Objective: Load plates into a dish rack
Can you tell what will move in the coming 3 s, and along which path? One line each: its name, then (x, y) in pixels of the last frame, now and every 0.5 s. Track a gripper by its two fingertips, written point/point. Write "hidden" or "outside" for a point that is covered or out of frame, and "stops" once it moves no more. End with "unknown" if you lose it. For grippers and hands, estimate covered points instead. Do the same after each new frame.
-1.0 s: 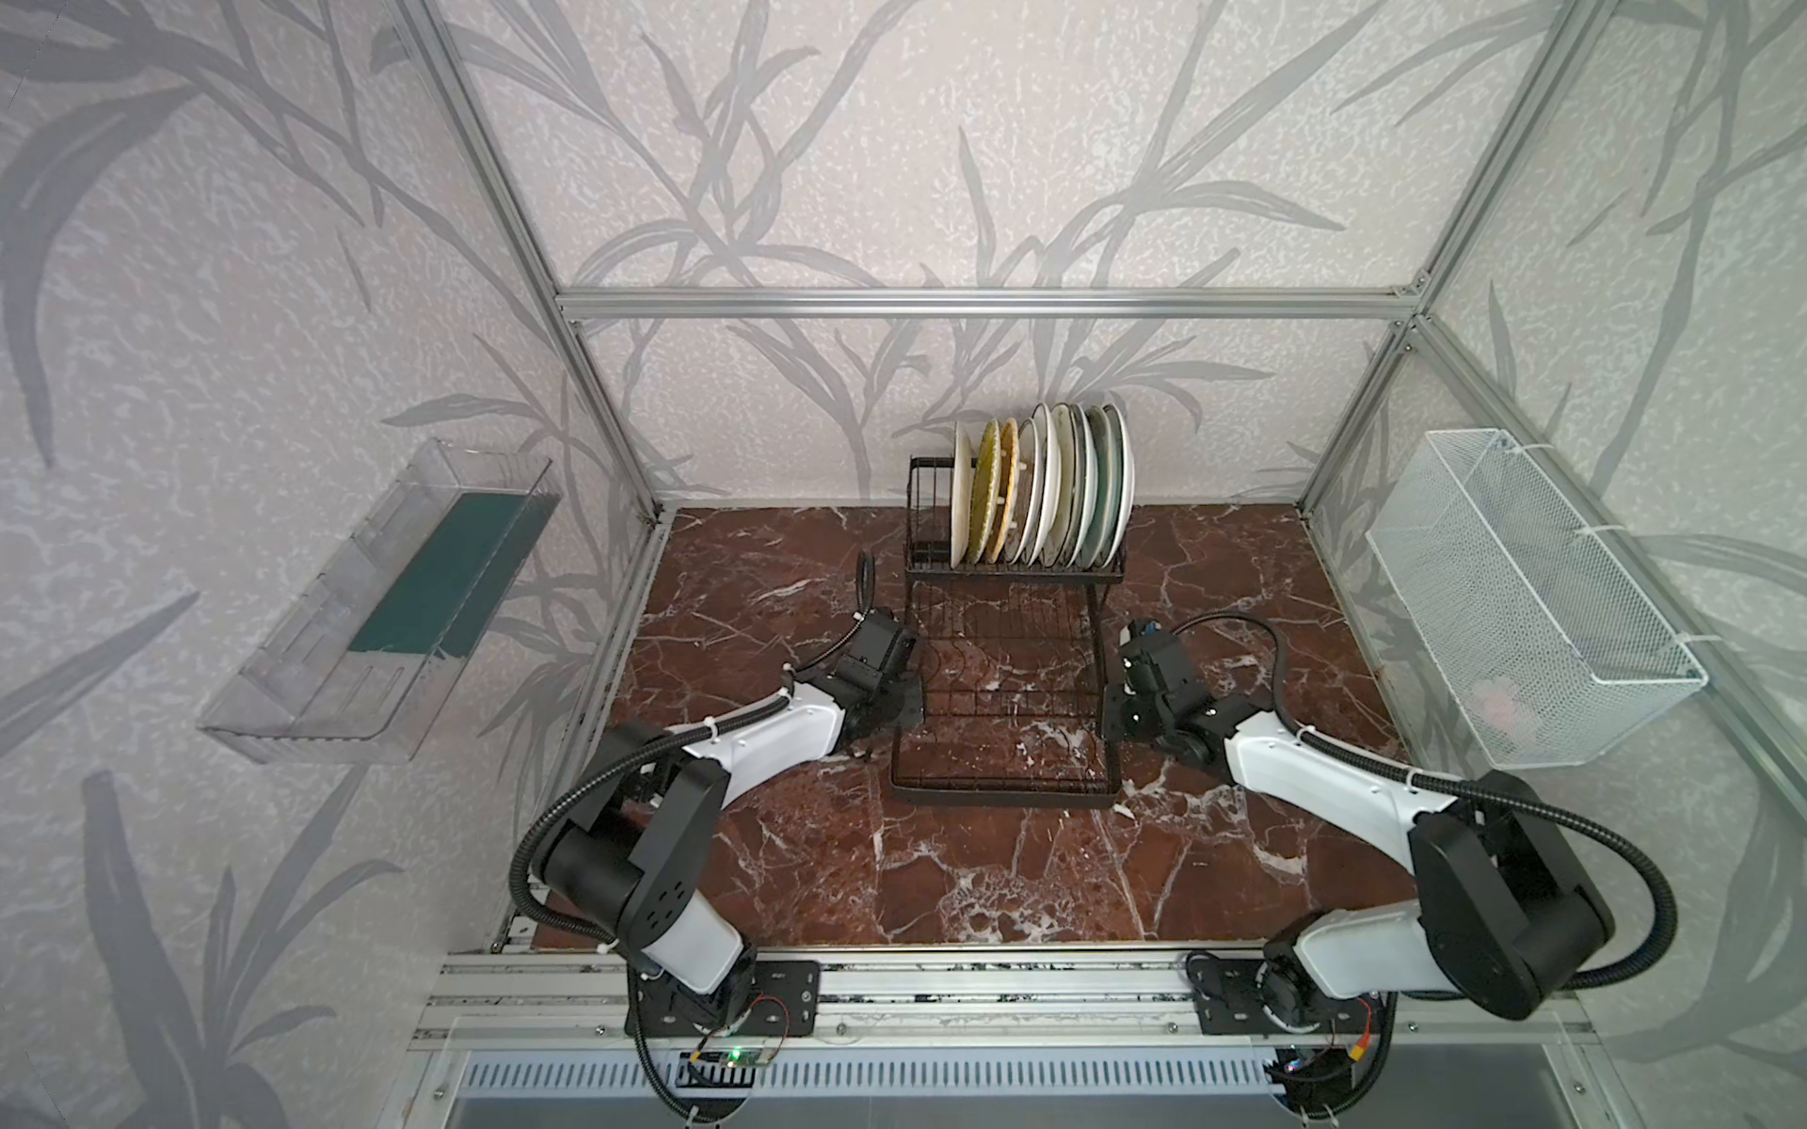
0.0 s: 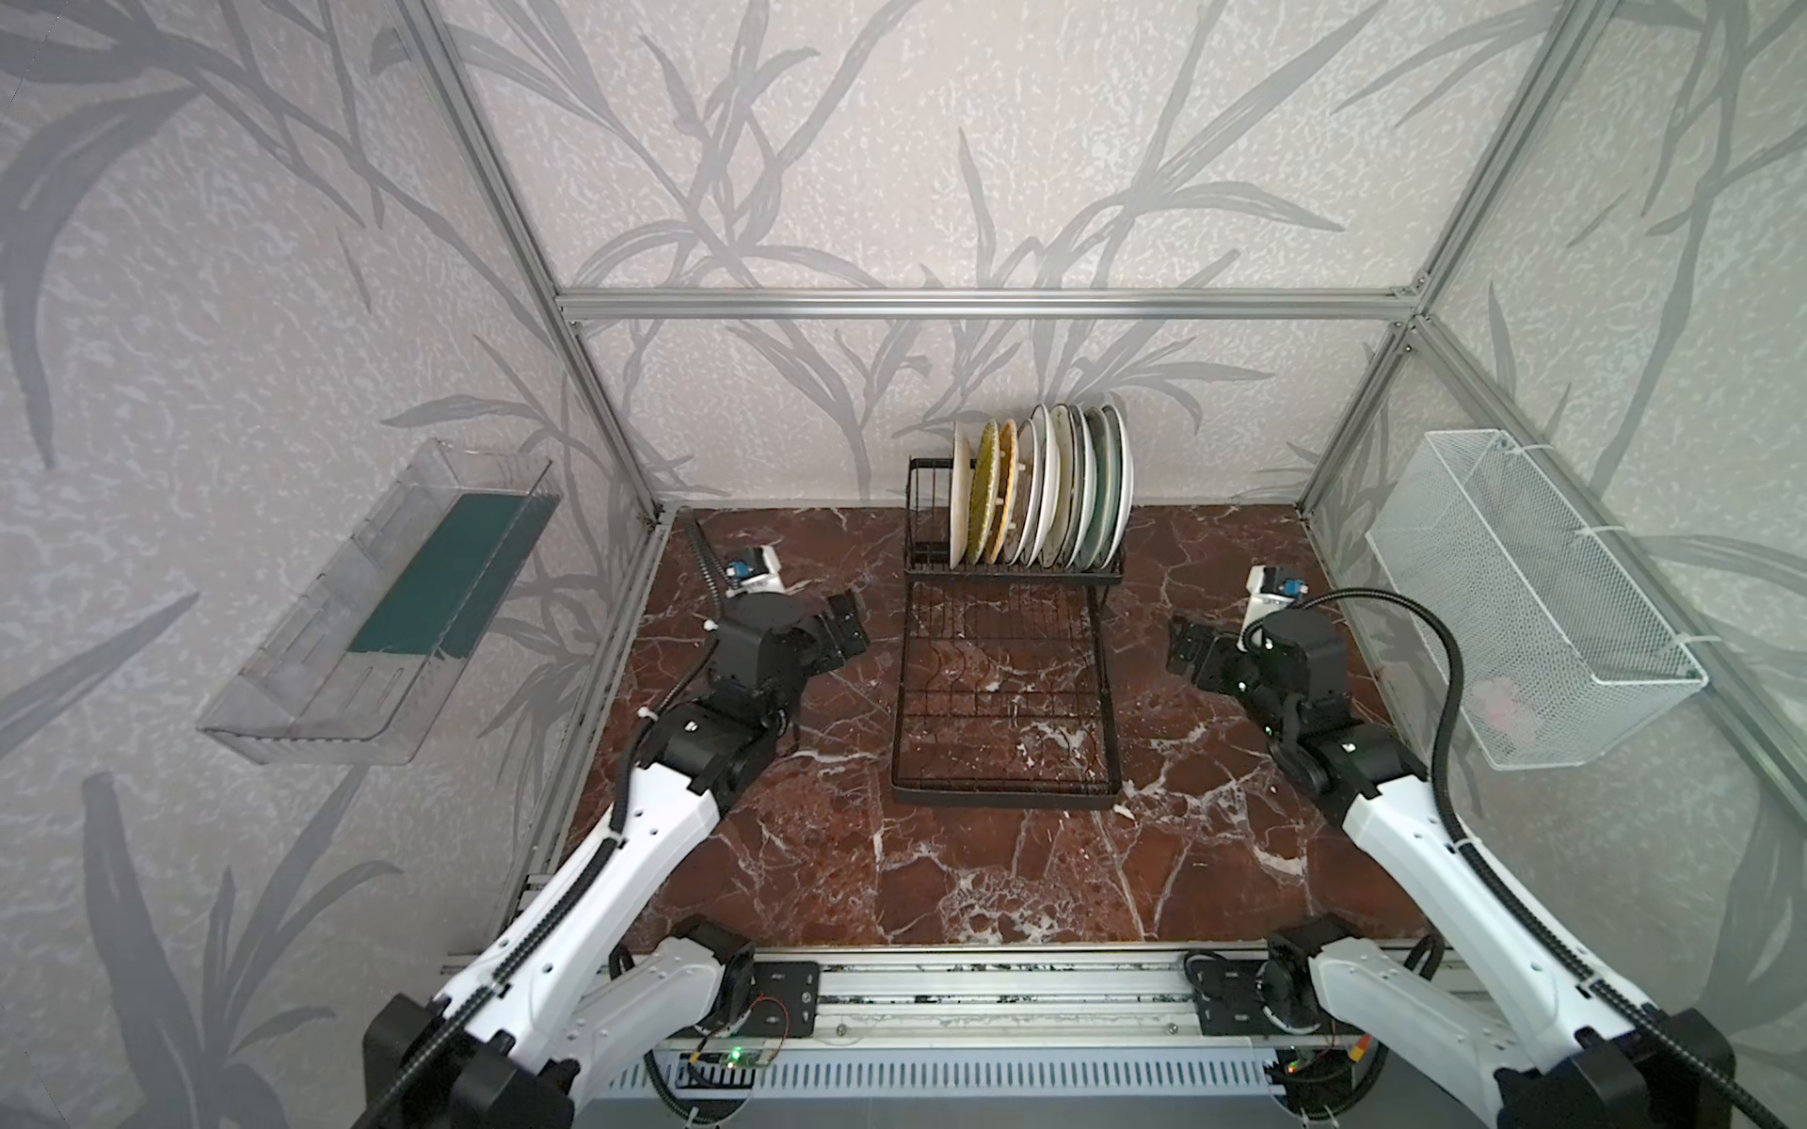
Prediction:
robot's left gripper: (787, 616)/(857, 594) (669, 692)/(740, 663) (681, 680)/(749, 659) (686, 673)/(754, 653) stops
robot's right gripper: (1173, 620)/(1243, 634) (1209, 671)/(1279, 684) (1178, 673)/(1245, 673) (1161, 653)/(1225, 645) stops

